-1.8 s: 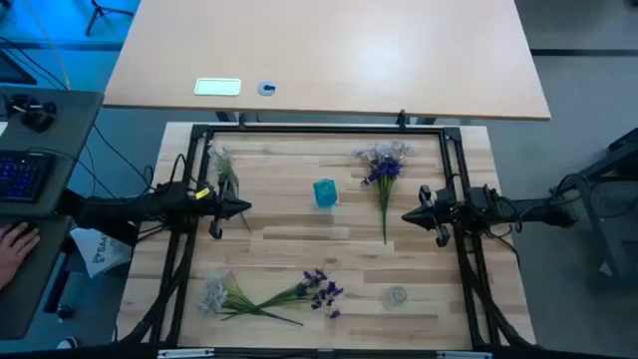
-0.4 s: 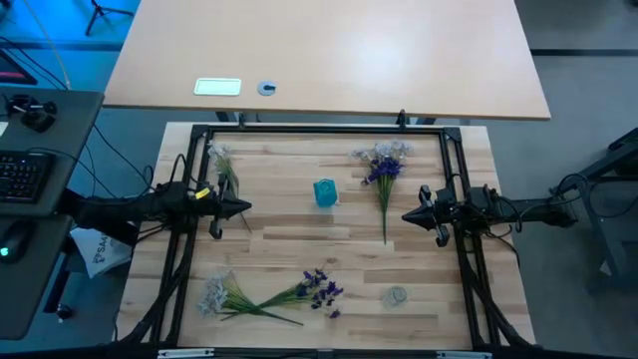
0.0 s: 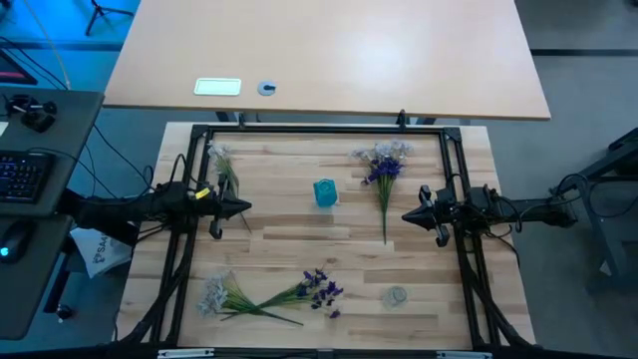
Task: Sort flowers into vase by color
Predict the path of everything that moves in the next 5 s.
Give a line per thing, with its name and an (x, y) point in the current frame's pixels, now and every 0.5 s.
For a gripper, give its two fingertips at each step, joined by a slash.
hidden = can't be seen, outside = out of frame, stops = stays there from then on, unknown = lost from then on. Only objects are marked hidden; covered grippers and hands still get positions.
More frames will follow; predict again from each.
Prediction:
robot's right gripper: (402, 218)/(402, 218) (402, 218)/(402, 218) (402, 218)/(402, 218) (402, 218)/(402, 218) (402, 218)/(402, 218) (401, 209)/(401, 209) (418, 174)/(418, 174) (379, 210)/(380, 210) (378, 212)/(387, 209) (380, 213)/(387, 211) (386, 211)/(387, 210)

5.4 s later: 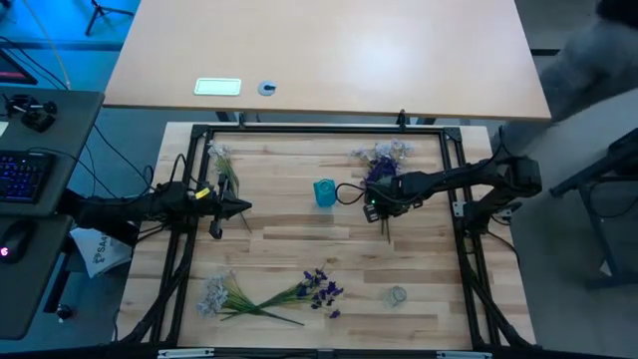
purple flower bunch: (382, 183) (382, 183) (382, 182) (382, 179) (378, 163) (347, 148) (330, 145) (329, 156) (327, 168) (318, 179) (323, 179)
robot's right gripper: (383, 214)/(390, 212) (387, 214)/(395, 212) (388, 213)/(396, 211) (396, 214)/(396, 214) (389, 185)/(389, 185) (334, 166)/(334, 166) (325, 170)/(325, 170) (322, 177)/(326, 169) (325, 203)/(329, 186) (350, 205)/(352, 187) (377, 203)/(383, 185)

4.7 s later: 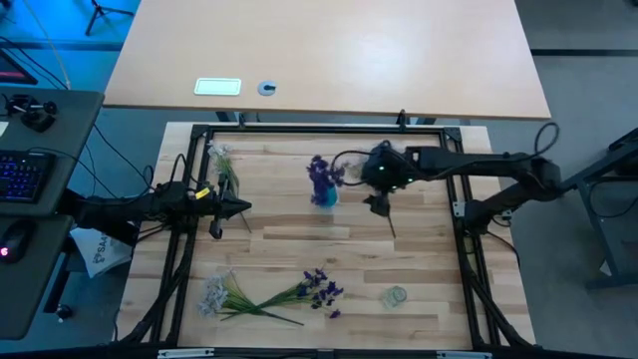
purple flower bunch: (302, 295) (302, 295) (302, 295) (302, 295) (302, 295) (302, 295) (302, 295) (302, 295) (305, 280) (309, 262) (303, 223)
robot's left gripper: (252, 206)/(252, 206) (249, 199)/(249, 199) (247, 230)/(247, 230) (251, 294)/(251, 294) (267, 326)/(267, 326) (261, 323)/(261, 326) (249, 320)/(248, 328) (261, 308)/(260, 320) (270, 293)/(271, 308) (276, 293)/(276, 294) (273, 198)/(273, 198)
robot's right gripper: (365, 202)/(368, 184) (376, 206)/(384, 189) (382, 212)/(392, 198) (384, 211)/(392, 195) (387, 210)/(395, 193) (388, 211)/(395, 194) (385, 225)/(389, 209) (385, 253)/(388, 240) (381, 256)/(386, 241) (384, 256)/(388, 239) (392, 248)/(393, 229)

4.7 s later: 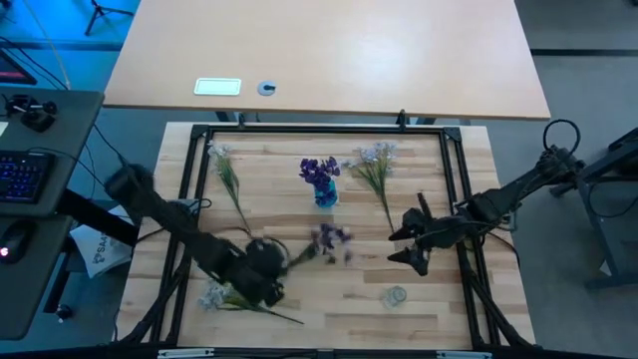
purple flower bunch: (321, 177) (321, 178) (321, 179) (321, 179) (321, 179) (328, 172) (334, 165) (333, 161) stops
purple flower bunch: (310, 254) (299, 202) (288, 150) (284, 117) (286, 97) (292, 96) (299, 96) (282, 87) (282, 120) (297, 142) (304, 133)
robot's left gripper: (287, 267)/(287, 267) (267, 188)/(267, 188) (283, 168)/(283, 168) (288, 120)/(288, 120) (306, 132)/(306, 132) (331, 145)/(331, 145) (324, 127)/(324, 127) (312, 122)/(312, 122) (303, 155)/(303, 155) (315, 171)/(315, 171) (319, 154)/(319, 154)
robot's right gripper: (388, 257)/(390, 239) (387, 239)/(390, 220) (344, 222)/(347, 215) (357, 194)/(357, 194) (361, 196)/(361, 196) stops

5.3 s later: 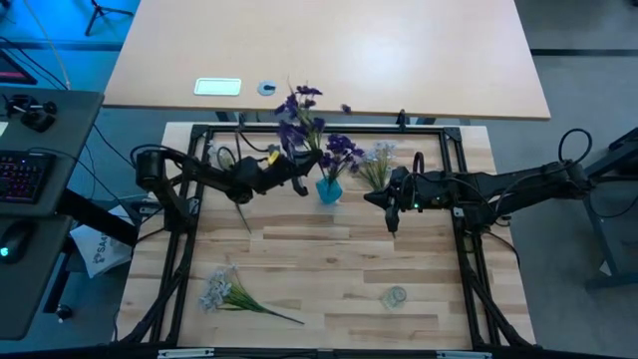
purple flower bunch: (339, 161) (341, 164) (350, 177) (349, 169) (354, 174) stops
purple flower bunch: (308, 126) (317, 134) (320, 155) (319, 153) (322, 160) stops
teal vase: (329, 189) (328, 190) (335, 200) (339, 202) stops
robot's left gripper: (323, 152)/(323, 152) (326, 158)/(326, 158) (330, 170)/(331, 178) (321, 156)/(324, 167) (315, 160)/(318, 172) (298, 160)/(300, 172) (273, 167)/(277, 177) (277, 190)/(281, 197) stops
robot's right gripper: (365, 197)/(365, 197) (365, 196)/(365, 196) (365, 196)/(365, 196) (365, 196)/(365, 196) (365, 196)/(365, 196) (368, 187)/(369, 185) (386, 193)/(390, 186) (395, 208)/(401, 204) (384, 200)/(390, 197) (378, 198)/(385, 195) (377, 197)/(383, 194)

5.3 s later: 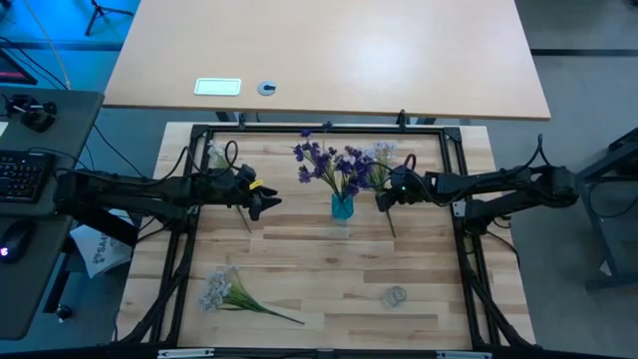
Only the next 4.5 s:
white flower bunch: (375, 174) (375, 174) (375, 174) (377, 172) (387, 168) (409, 153) (417, 151) (413, 182) (401, 209) (382, 234)
robot's right gripper: (377, 196)/(387, 191) (382, 191)/(396, 186) (378, 198)/(392, 192) (383, 198)/(394, 193) (403, 198)/(403, 198) (414, 170)/(414, 170) (425, 184)/(425, 184) (426, 211)/(426, 211) (401, 248)/(401, 248) (386, 267)/(386, 267)

